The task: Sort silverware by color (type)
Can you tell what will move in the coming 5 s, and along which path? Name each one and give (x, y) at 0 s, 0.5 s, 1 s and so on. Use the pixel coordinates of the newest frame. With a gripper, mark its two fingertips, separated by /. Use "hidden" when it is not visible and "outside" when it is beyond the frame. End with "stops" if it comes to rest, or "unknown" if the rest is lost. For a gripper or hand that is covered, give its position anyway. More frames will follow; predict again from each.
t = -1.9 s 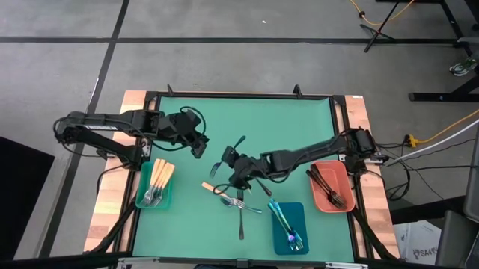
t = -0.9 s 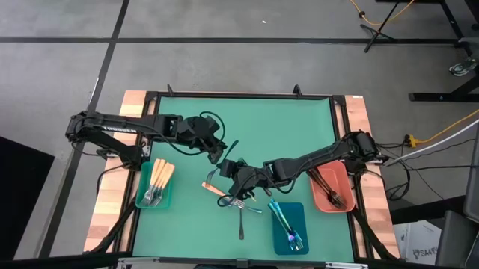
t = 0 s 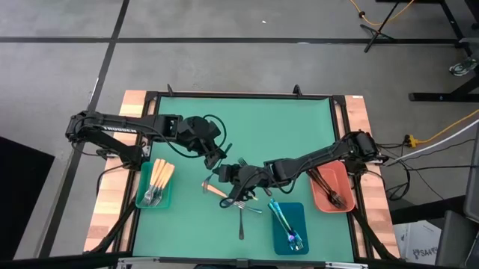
iridescent fork: (218, 167) (216, 167) (215, 167) (215, 164) (217, 159) (226, 157) (243, 161) (259, 165) (269, 167) stops
robot's left gripper: (225, 154)/(226, 156) (225, 156)/(226, 158) (226, 157)/(226, 157) (225, 157)/(225, 157) (226, 149)/(226, 149) (239, 147)/(239, 147) (269, 164)/(269, 164) (273, 160)/(273, 160) (275, 159)/(275, 159) stops
robot's right gripper: (214, 170)/(214, 170) (212, 170)/(212, 170) (212, 170)/(212, 170) (213, 169)/(212, 169) (224, 166)/(221, 164) (257, 151)/(256, 147) (288, 136)/(289, 132) (289, 141)/(291, 136) (281, 158)/(280, 153) (272, 152)/(272, 147) (267, 155)/(266, 150)

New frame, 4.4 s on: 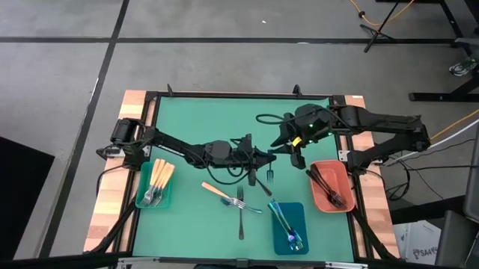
iridescent fork: (270, 165) (270, 164) (270, 163) (270, 162) (270, 161) (272, 163) (276, 166) (282, 176) (289, 202) (285, 221) (286, 223)
robot's left gripper: (276, 158)/(276, 158) (276, 156)/(276, 156) (275, 156)/(276, 156) (275, 155)/(275, 155) (275, 154)/(275, 155) (275, 153)/(276, 156) (274, 156)/(275, 160) (270, 163)/(271, 167) stops
robot's right gripper: (272, 152)/(272, 147) (268, 152)/(267, 147) (265, 156)/(264, 152) (264, 154)/(264, 154) (264, 152)/(264, 152) (265, 153)/(265, 153) (270, 151)/(270, 151) (276, 164)/(276, 164) (281, 196)/(281, 196) (279, 210)/(279, 210) (279, 216)/(279, 216)

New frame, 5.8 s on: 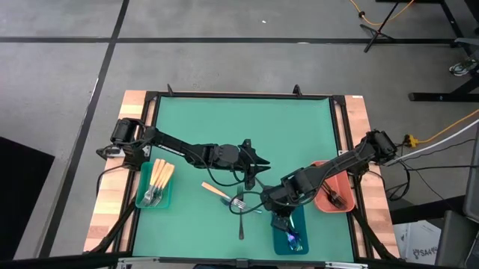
robot's left gripper: (270, 163)/(270, 167) (269, 163)/(270, 167) (269, 163)/(270, 167) (268, 164)/(269, 168) (261, 165)/(260, 169) (265, 162)/(265, 165) (272, 172)/(271, 176) (256, 170)/(255, 173) (254, 174)/(253, 177) stops
robot's right gripper: (278, 214)/(278, 214) (278, 214)/(279, 210) (277, 214)/(279, 209) (289, 210)/(291, 205) (294, 205)/(294, 200) (294, 192)/(294, 187) (295, 191)/(295, 186) (296, 191)/(295, 186) (296, 191)/(295, 186) (296, 191)/(295, 186) (299, 184)/(299, 179)

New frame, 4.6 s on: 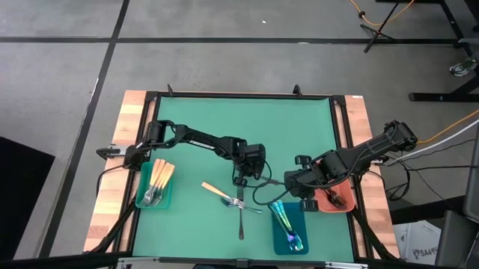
black fork: (261, 177) (264, 173) (269, 166) (281, 155) (294, 143) (304, 133) (306, 134) (307, 134) (308, 135) (309, 136) (311, 143)
robot's left gripper: (252, 175)/(252, 175) (252, 175)/(252, 175) (265, 168)/(265, 168) (284, 142)/(284, 142) (294, 132)/(294, 133) (298, 136)/(298, 136) (299, 139)/(299, 139) (301, 139)/(301, 139) (301, 139)/(301, 139) (300, 138)/(301, 140) (292, 143)/(293, 147)
robot's right gripper: (296, 191)/(295, 186) (302, 182)/(301, 176) (306, 173)/(307, 169) (305, 154)/(307, 151) (305, 139)/(309, 137) (306, 134)/(310, 133) (306, 131)/(310, 130) (306, 131)/(309, 130) (306, 131)/(306, 131) (304, 131)/(304, 131) (302, 137)/(302, 137)

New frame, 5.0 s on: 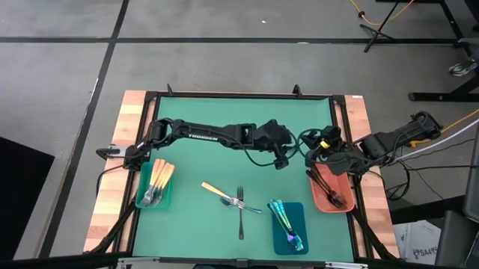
black fork: (311, 143) (323, 169) (329, 187) stops
robot's left gripper: (292, 143)/(293, 147) (280, 148)/(281, 152) (280, 148)/(281, 152) (280, 148)/(281, 152) (280, 148)/(281, 152) (280, 148)/(281, 152) (280, 148)/(281, 152) (280, 148)/(281, 152) (276, 153)/(277, 157) (262, 168)/(262, 172) (244, 171)/(243, 175)
robot's right gripper: (302, 137)/(302, 137) (312, 161)/(312, 161) (328, 176)/(328, 176) (328, 179)/(328, 179) (324, 181)/(324, 181) stops

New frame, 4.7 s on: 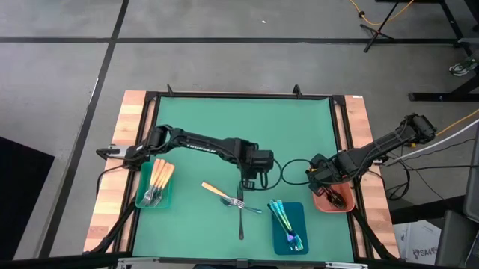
wooden-handled fork: (224, 195) (224, 195) (224, 195) (224, 195) (225, 195) (226, 195) (226, 195) (225, 193) (227, 186) (229, 178) (230, 173)
iridescent spoon: (241, 205) (241, 205) (241, 205) (241, 205) (241, 205) (242, 205) (242, 204) (242, 202) (244, 196) (246, 188) (248, 183)
robot's left gripper: (255, 169)/(255, 174) (239, 172)/(238, 176) (228, 170)/(227, 174) (209, 181)/(208, 185) (209, 187)/(208, 191) (216, 189)/(215, 193) (222, 191)/(221, 194) (220, 189)/(218, 193) (220, 188)/(219, 190) (222, 179)/(221, 182) (227, 165)/(226, 167)
robot's right gripper: (322, 180)/(324, 178) (322, 180)/(324, 178) (320, 179)/(322, 176) (320, 179)/(322, 177) (321, 181)/(323, 179) (321, 181)/(323, 179) (321, 181)/(323, 179) (321, 181)/(323, 179) (321, 180)/(323, 178) (309, 175)/(311, 173) (287, 177)/(289, 174)

